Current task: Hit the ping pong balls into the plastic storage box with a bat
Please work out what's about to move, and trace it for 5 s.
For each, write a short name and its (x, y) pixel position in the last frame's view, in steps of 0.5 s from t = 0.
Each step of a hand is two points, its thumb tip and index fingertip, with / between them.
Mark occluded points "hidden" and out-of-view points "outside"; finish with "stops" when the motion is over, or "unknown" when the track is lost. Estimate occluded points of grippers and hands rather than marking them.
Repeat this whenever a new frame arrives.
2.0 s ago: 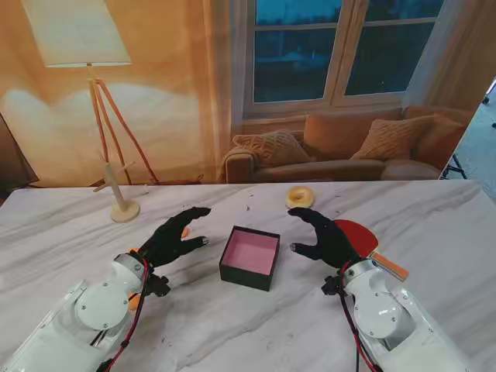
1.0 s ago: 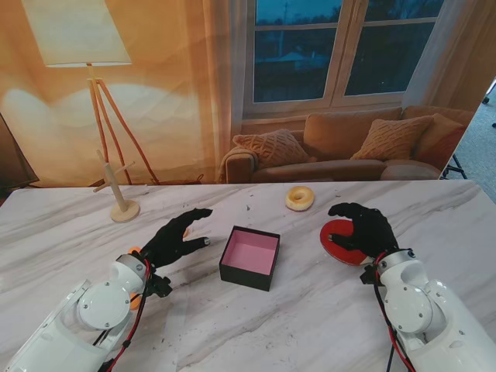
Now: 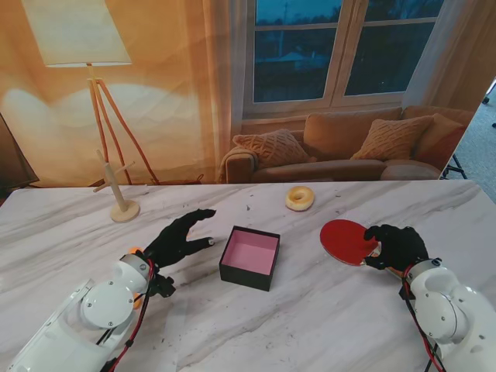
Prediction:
right robot hand: (363, 261)/(366, 237) (376, 267)/(378, 241) (380, 268)/(384, 245) (380, 269)/(384, 247) (380, 267)/(385, 246) (381, 270)/(386, 250) (380, 270)/(386, 254) (378, 270)/(386, 254) (376, 270)/(385, 253) (381, 267)/(387, 252) (387, 266)/(391, 251)

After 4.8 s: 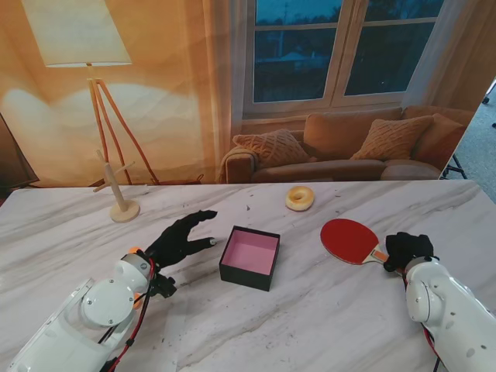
red ping pong bat: (358, 246) (360, 243) (360, 243) (360, 243) (360, 243) (361, 245) (362, 245) (361, 240) (360, 234) (360, 230) (358, 226)
right robot hand: (385, 266)/(389, 251) (391, 267)/(394, 250) (392, 268)/(395, 250) (392, 268)/(395, 250) (393, 268)/(396, 251) (395, 269)/(398, 252) (397, 267)/(399, 250) (399, 255)/(401, 239) (398, 242)/(400, 227) (393, 228)/(395, 214) (381, 213)/(382, 200)

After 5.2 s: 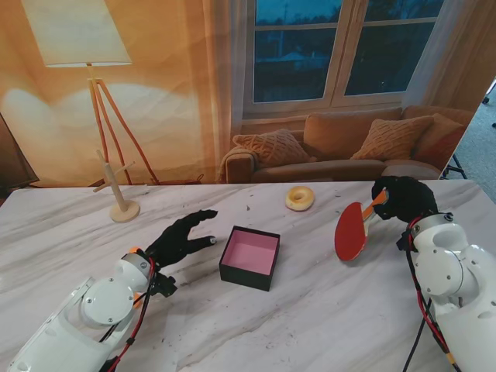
red ping pong bat: (357, 226) (360, 230) (360, 231) (361, 232) (361, 233) (362, 233) (362, 233) (360, 234) (360, 235) (363, 236) (364, 237)
right robot hand: (375, 208)/(375, 195) (364, 203)/(364, 195) (361, 207)/(361, 201) (363, 209)/(360, 204) (363, 213)/(362, 208) (366, 217)/(366, 208) (367, 218)/(366, 205) (364, 221)/(364, 208) (365, 222)/(364, 213) stops

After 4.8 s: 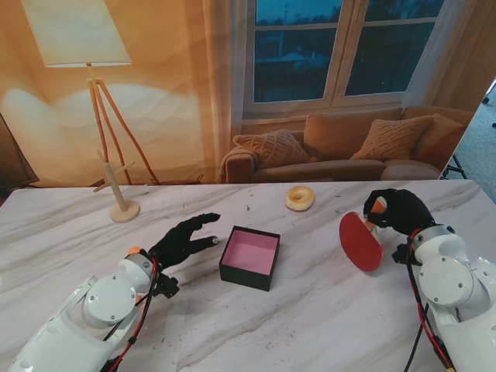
red ping pong bat: (363, 236) (365, 239) (366, 239) (368, 237) (370, 234) (361, 228) (345, 220) (330, 217) (316, 223) (311, 228) (309, 230)
left robot hand: (218, 241)/(219, 216) (218, 241)/(219, 217) (218, 241)/(219, 217) (218, 241)/(219, 217) (218, 240)/(219, 217) (217, 240)/(218, 217) (215, 240)/(216, 217) (209, 237)/(211, 216) (196, 233)/(200, 214) (187, 235)/(193, 214) (186, 237)/(193, 221)
right robot hand: (366, 217)/(366, 213) (363, 227)/(362, 221) (362, 234)/(360, 225) (362, 234)/(360, 223) (365, 230)/(362, 222) (358, 223)/(357, 217) (345, 214)/(347, 207) (331, 211)/(335, 203) (319, 216)/(322, 207) (314, 220)/(318, 211) (313, 222)/(317, 213)

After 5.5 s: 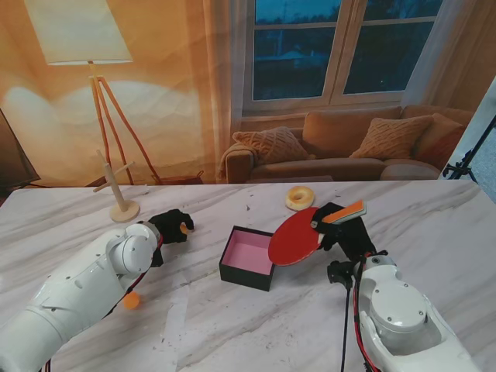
red ping pong bat: (308, 232) (310, 234) (311, 234) (312, 234) (312, 234) (313, 233) (315, 232) (320, 231) (323, 231) (320, 231) (318, 228)
orange ping pong ball: (181, 229) (179, 227) (178, 225) (177, 224) (183, 214) (195, 202) (220, 186) (247, 176) (269, 172) (283, 173) (288, 179)
left robot hand: (185, 238)/(192, 229) (182, 237)/(188, 231) (181, 236)/(186, 229) (181, 236)/(185, 229) (188, 225)/(192, 219) (200, 211)/(204, 204) (225, 195)/(230, 187) (251, 184)/(255, 176) (273, 178)/(278, 171) (287, 179)/(292, 172) (294, 186)/(299, 179)
right robot hand: (312, 224)/(316, 215) (314, 225)/(318, 217) (315, 226)/(319, 218) (315, 226)/(319, 218) (316, 225)/(320, 217) (316, 224)/(320, 217) (319, 223)/(322, 216) (324, 222)/(328, 214) (326, 222)/(330, 213) (325, 222)/(329, 213) (323, 219)/(326, 210)

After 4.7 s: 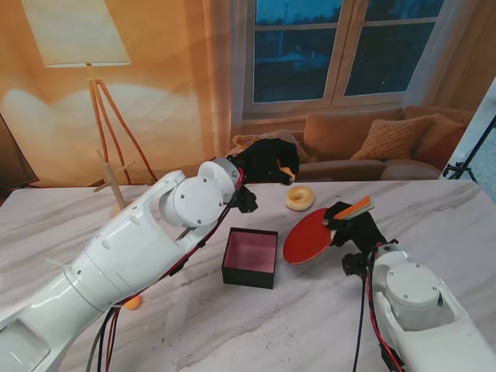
orange ping pong ball: (286, 174) (290, 183) (296, 200) (258, 247) hidden hidden (235, 273) stops
left robot hand: (291, 181)/(295, 173) (296, 189)/(301, 183) (301, 205)/(308, 198) (303, 203)/(309, 198) (288, 204)/(294, 197) (246, 217)/(250, 203) (202, 231)/(205, 210) (167, 250)/(167, 224) (141, 259)/(144, 236) (139, 260)/(143, 240) (141, 260)/(144, 245)

